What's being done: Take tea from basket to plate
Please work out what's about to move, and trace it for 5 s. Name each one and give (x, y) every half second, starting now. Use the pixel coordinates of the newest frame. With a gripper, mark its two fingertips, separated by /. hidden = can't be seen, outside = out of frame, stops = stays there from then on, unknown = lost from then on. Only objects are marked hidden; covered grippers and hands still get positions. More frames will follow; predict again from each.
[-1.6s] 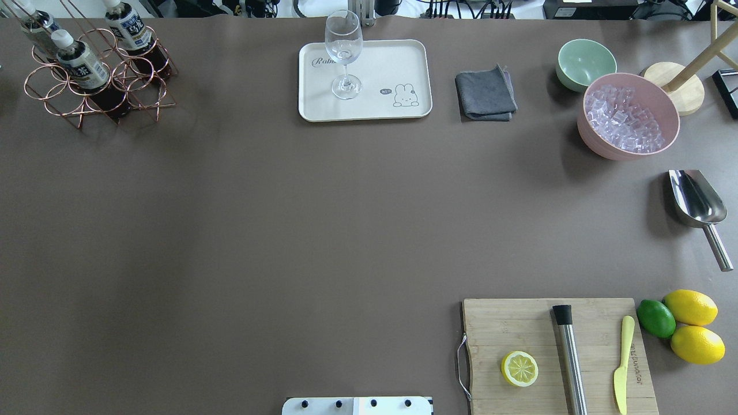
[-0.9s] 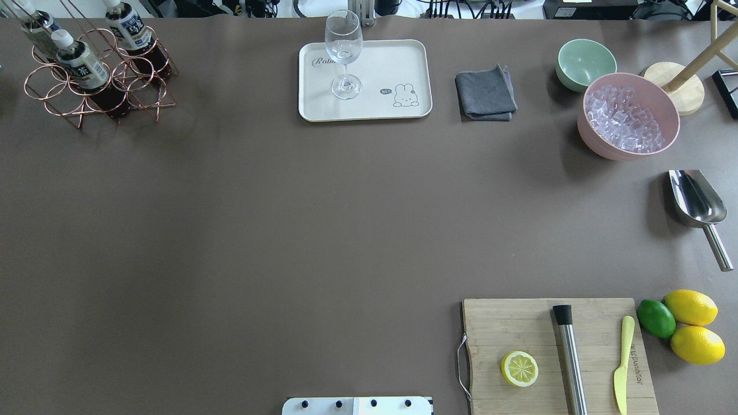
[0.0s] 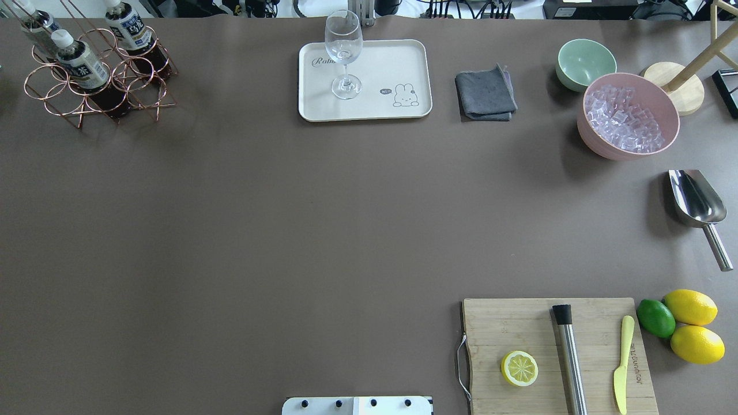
copper wire basket: (96, 71) (96, 71) (96, 71) (96, 71) (96, 71) (88, 69) (71, 64) (57, 62) (84, 96) (112, 131) (204, 169)
white-capped tea bottle: (138, 40) (138, 40) (138, 40) (138, 40) (138, 40) (130, 38) (110, 33) (94, 29) (126, 55) (159, 82) (253, 130)
white-capped tea bottle: (92, 76) (92, 76) (92, 76) (92, 76) (92, 76) (81, 74) (55, 70) (33, 69) (70, 105) (107, 141) (204, 182)
white-capped tea bottle: (53, 43) (53, 43) (53, 43) (53, 43) (53, 43) (53, 43) hidden hidden hidden (46, 106) (149, 144)
left gripper: outside outside outside outside outside outside outside outside outside (8, 38)/(2, 18) (136, 79)/(127, 60)

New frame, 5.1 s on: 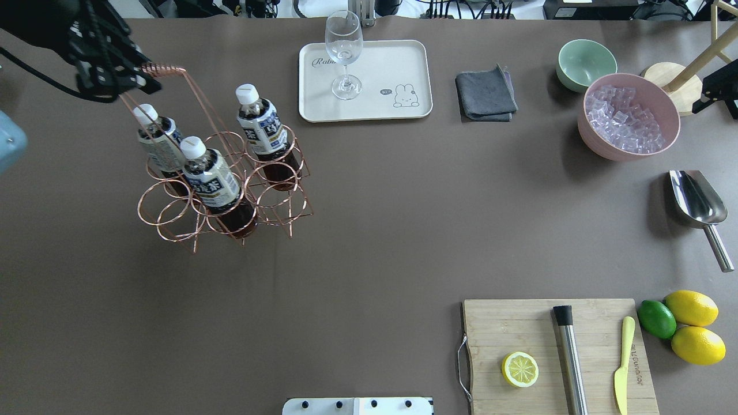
copper wire basket: (219, 175) (294, 204) (362, 231) (370, 243) (356, 248) stops
white-capped tea bottle: (269, 138) (340, 167) (404, 192) (412, 205) (402, 220) (401, 220) (402, 218) (403, 214) (410, 194) (417, 152) (417, 82)
white-capped tea bottle: (220, 189) (295, 219) (363, 245) (371, 257) (357, 267) stops
white-capped tea bottle: (167, 151) (241, 179) (307, 206) (314, 219) (306, 223) stops
left gripper: (158, 86)/(149, 67) (264, 138)/(257, 119) (357, 184)/(353, 166) (363, 188)/(359, 170) (361, 186)/(358, 168) (357, 184)/(354, 167) stops
right gripper: (693, 111)/(735, 119) (596, 104)/(640, 121) (505, 99)/(552, 125) (456, 111)/(504, 140) (411, 135)/(460, 166) (387, 163)/(434, 191) (385, 177)/(424, 200) (394, 177)/(419, 192) (406, 154)/(429, 169) (413, 110)/(437, 126) (412, 35)/(435, 50)

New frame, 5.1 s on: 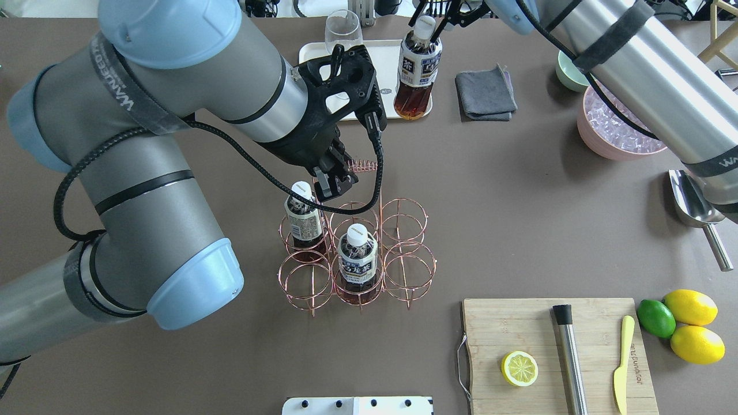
copper wire basket: (356, 246) (372, 224) (374, 205) (349, 201) (307, 149) (185, 120) (163, 101) (150, 82) (137, 64) (135, 62) (130, 70)
white-capped tea bottle: (417, 70) (428, 60) (419, 58) (406, 56) (399, 63) (400, 69) stops
white-capped tea bottle: (357, 263) (374, 239) (373, 220) (346, 215) (305, 168) (180, 134) (157, 113) (142, 93) (127, 73) (126, 67) (124, 76)
white-capped tea bottle: (304, 220) (315, 202) (323, 189) (289, 185) (249, 138) (128, 103) (110, 78) (101, 54) (92, 29) (91, 26) (89, 41)
left gripper: (354, 180)/(351, 163) (354, 176)/(349, 157) (346, 170)/(340, 151) (300, 137)/(293, 116) (239, 106)/(230, 84) (82, 40)/(71, 18) outside outside outside outside outside
right gripper: (412, 23)/(435, 38) (422, 27)/(443, 36) (415, 23)/(436, 32) (401, 22)/(422, 30) (392, 26)/(414, 33) (388, 22)/(429, 15) outside outside outside outside outside

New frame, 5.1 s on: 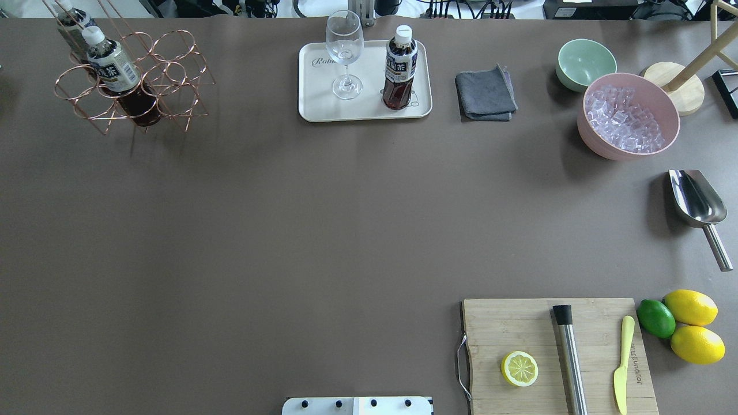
copper wire basket: (129, 71) (141, 65) (143, 62) (151, 65) stops
white-capped tea bottle: (123, 77) (132, 71) (132, 65) (146, 70) stops

